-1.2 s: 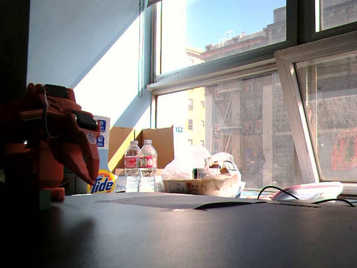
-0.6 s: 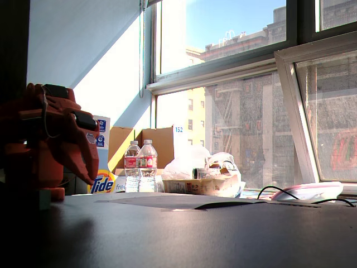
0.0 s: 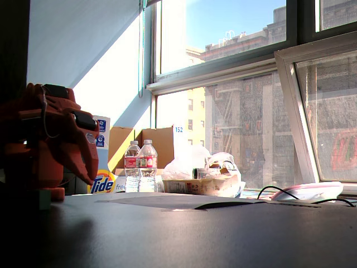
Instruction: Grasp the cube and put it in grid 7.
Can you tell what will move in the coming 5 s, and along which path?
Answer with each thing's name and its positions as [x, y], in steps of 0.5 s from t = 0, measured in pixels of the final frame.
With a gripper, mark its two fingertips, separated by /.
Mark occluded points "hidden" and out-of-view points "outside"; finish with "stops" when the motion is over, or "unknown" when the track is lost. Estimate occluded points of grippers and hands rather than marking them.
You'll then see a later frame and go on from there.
green cube: [39, 200] [39, 200] [39, 200] [39, 200] [37, 200] [36, 200] [61, 194] [138, 178] [183, 174] [182, 186] [183, 190]
orange robot gripper: [91, 185]/[95, 180] [85, 176]/[88, 172] [78, 167]/[82, 163] [70, 163]/[74, 160] [53, 178]/[62, 176] [37, 192]/[50, 192] [54, 197]/[69, 197] [134, 184]/[144, 180] [182, 182]/[188, 175] [182, 190]/[189, 184] [184, 164]/[192, 158]

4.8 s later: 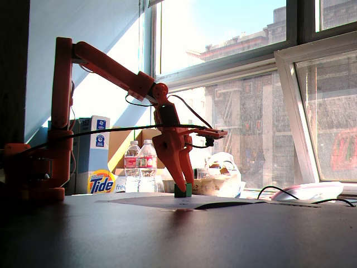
orange robot gripper: [184, 192]/[191, 186] [184, 122]/[192, 116] [122, 121]/[126, 116] [97, 167]/[99, 163] [92, 188]/[95, 184] [94, 187]/[97, 183] stops

